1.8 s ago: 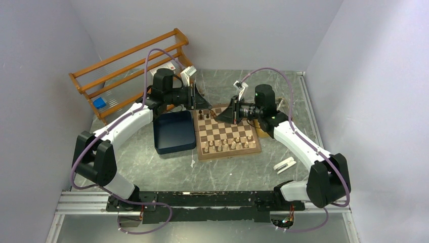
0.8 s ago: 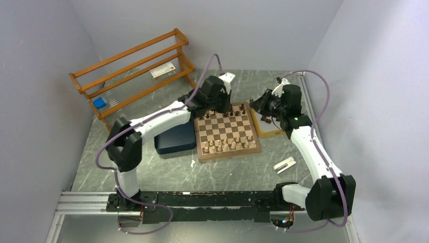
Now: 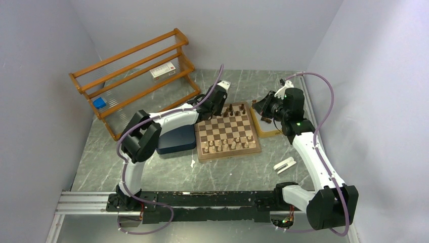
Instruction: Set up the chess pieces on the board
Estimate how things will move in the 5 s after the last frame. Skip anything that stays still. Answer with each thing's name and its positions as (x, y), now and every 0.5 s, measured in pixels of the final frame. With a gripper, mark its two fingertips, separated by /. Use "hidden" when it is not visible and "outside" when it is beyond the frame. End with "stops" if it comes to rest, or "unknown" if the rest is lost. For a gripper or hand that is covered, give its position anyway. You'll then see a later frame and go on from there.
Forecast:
dark chess piece: (254, 102) (254, 102) (254, 102) (254, 102) (254, 102) (253, 102) (253, 103) (251, 104) (249, 105) (232, 115) (219, 122)
robot's left gripper: (218, 107)/(220, 108) (215, 110)/(216, 111) (214, 111)/(216, 112) (214, 111)/(216, 112) (214, 111)/(216, 112) (214, 112)/(216, 112) (214, 112)/(215, 113) (213, 112)/(217, 113) (217, 104)/(225, 107) (212, 96)/(217, 107) (217, 113)/(215, 128)
robot's right gripper: (254, 105)/(255, 106) (254, 105)/(255, 105) (254, 105)/(255, 105) (254, 106)/(255, 106) (254, 106)/(255, 106) (253, 106)/(255, 106) (253, 105)/(254, 106) (253, 105)/(254, 106) (249, 108)/(250, 108) (233, 117)/(234, 117) (218, 125)/(219, 125)

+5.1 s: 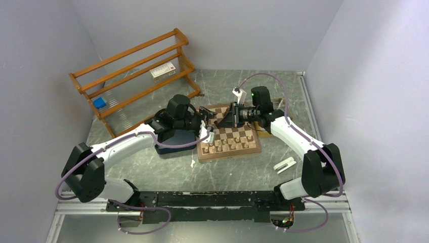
dark chess piece: (217, 124) (217, 124) hidden hidden (233, 97) hidden hidden hidden hidden hidden hidden
robot's left gripper: (217, 115)/(214, 128) (219, 121)/(217, 127) (220, 117)/(220, 120) (221, 113)/(223, 119) (206, 108)/(216, 124) (172, 102)/(190, 111) (167, 110)/(185, 118) stops
robot's right gripper: (218, 126)/(219, 126) (217, 126)/(218, 126) (220, 117)/(220, 117) (221, 112)/(222, 112) (236, 92)/(237, 92) (238, 98)/(239, 98) (237, 98)/(238, 98) (236, 102)/(237, 102) stops

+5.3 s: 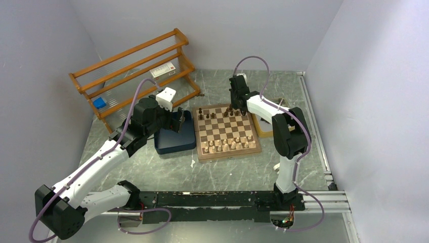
robot's right gripper: (236, 104)/(237, 104) (235, 105)/(238, 105) (234, 103)/(238, 103) (229, 99)/(235, 99) (222, 103)/(227, 103) (222, 108)/(226, 108) stops

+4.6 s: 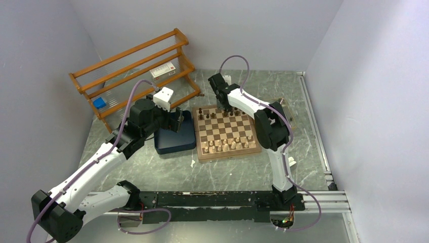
robot's left gripper: (165, 108)/(183, 117) (167, 110)/(186, 117) (186, 104)/(200, 107) (198, 101)/(211, 104) (205, 99)/(209, 101) (211, 103)/(212, 104) (213, 107)/(214, 110) (214, 110)/(215, 113) (214, 111)/(215, 114) (206, 106)/(212, 117) (171, 105)/(187, 111)
robot's right gripper: (224, 108)/(227, 108) (222, 105)/(224, 105) (214, 96)/(215, 96) (205, 95)/(206, 96) (204, 94)/(205, 95) (213, 96)/(215, 97) (217, 101)/(220, 102) (214, 106)/(215, 107) (213, 110)/(215, 110) (216, 108)/(217, 109) (219, 103)/(219, 103)

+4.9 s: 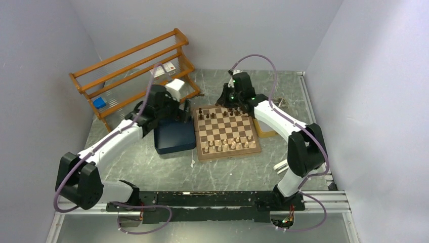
robot's left gripper: (175, 104)/(191, 112) (159, 109)/(176, 113) (160, 112)/(177, 116) stops
robot's right gripper: (219, 102)/(220, 102) (218, 110)/(219, 110) (219, 111)/(220, 111) (220, 113)/(220, 113) (219, 113)/(220, 113) (219, 113)/(220, 113) (219, 114)/(221, 113) (218, 112)/(220, 112) (219, 113)/(221, 113) (218, 114)/(222, 113) (216, 108)/(220, 107)

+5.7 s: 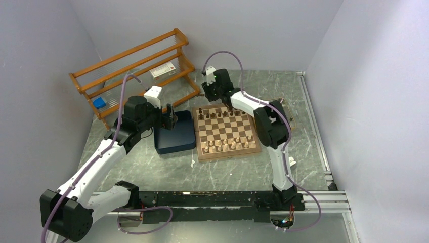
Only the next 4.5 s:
robot's left gripper: (159, 113)/(177, 118) (159, 113)/(177, 118) (160, 113)/(177, 118) (161, 114)/(177, 118) (167, 106)/(181, 112) (183, 92)/(192, 108) (203, 94)/(204, 110) (206, 99)/(206, 109) (205, 99)/(206, 105) (202, 95)/(206, 112)
robot's right gripper: (206, 96)/(210, 93) (201, 94)/(204, 90) (200, 98)/(203, 94) (202, 100)/(202, 99) (205, 93)/(206, 92) (208, 91)/(209, 90) (206, 103)/(207, 102) (205, 102)/(206, 101) (206, 100)/(207, 99) (210, 94)/(211, 93)

